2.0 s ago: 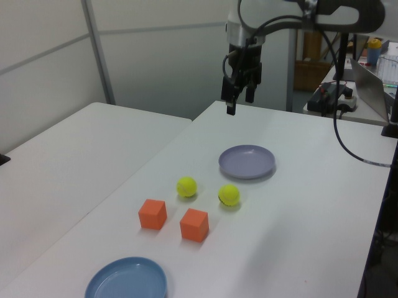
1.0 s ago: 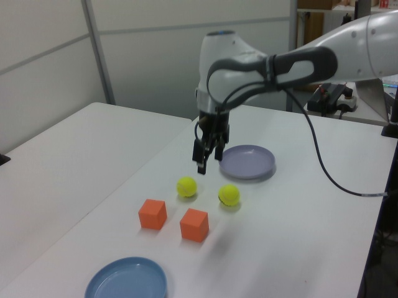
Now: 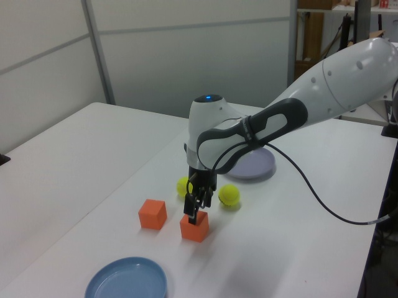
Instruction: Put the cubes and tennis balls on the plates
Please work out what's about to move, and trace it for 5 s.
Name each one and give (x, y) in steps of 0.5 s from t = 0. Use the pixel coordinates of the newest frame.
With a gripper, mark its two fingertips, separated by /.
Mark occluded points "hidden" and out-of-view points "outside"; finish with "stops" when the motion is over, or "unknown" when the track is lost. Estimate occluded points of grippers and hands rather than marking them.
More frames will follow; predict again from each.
orange cube: (195, 225) (195, 225) (192, 226) (158, 220) (136, 250) (127, 276) (125, 283) stops
gripper: (207, 207)/(193, 223) (204, 215)/(191, 232) (198, 219)/(189, 231) (165, 208)/(156, 220) (141, 240)/(131, 256) (132, 271)/(122, 290) (129, 252)/(109, 276) (145, 196)/(127, 214) (161, 184)/(147, 200) (165, 200)/(152, 217) (161, 208)/(149, 223)

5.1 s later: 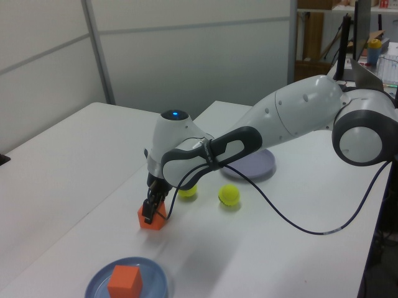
orange cube: (152, 215) (132, 206) (127, 249) (132, 259) (129, 264) stops
yellow tennis ball: (229, 195) (229, 195) (229, 195) (229, 195) hidden (229, 195) (229, 195) (229, 195) (229, 195) (230, 191) (234, 177)
gripper: (159, 209)/(149, 222) (135, 193)/(124, 204) (136, 243)/(123, 260) (138, 252)/(125, 269) (136, 256)/(122, 275) (140, 205)/(116, 226) (204, 142)/(183, 154) (235, 160)/(216, 171) (239, 181)/(221, 193) (238, 191)/(223, 202) (243, 171)/(229, 179)

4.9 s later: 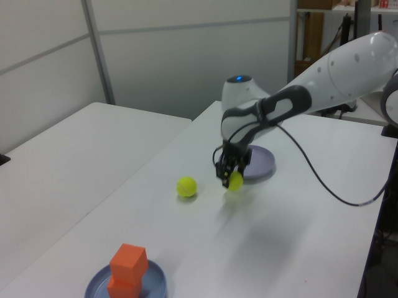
yellow tennis ball: (233, 181) (239, 151) (236, 161) (232, 163) stops
yellow tennis ball: (187, 187) (187, 187) (187, 187) (187, 187) (186, 187) (186, 188) (185, 158) (229, 131) (238, 145) (243, 145) (246, 153)
gripper: (241, 177)/(228, 186) (248, 151)/(233, 156) (245, 158)/(230, 163) (223, 137)/(204, 144) (200, 172)/(182, 180) (195, 185)/(178, 193) (193, 157)/(180, 162) (237, 133)/(222, 136) (247, 145)/(232, 148) (253, 142)/(235, 146) (244, 118)/(224, 123)

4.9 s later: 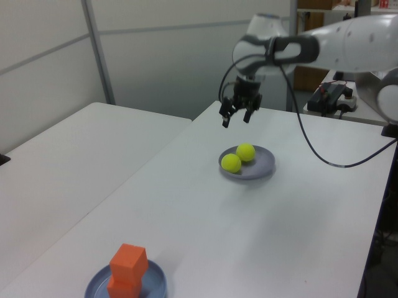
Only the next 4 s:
gripper: (246, 122)/(227, 127) (238, 116)/(218, 123) (234, 114)/(213, 125) (237, 114)/(217, 125) (239, 111)/(218, 122) stops

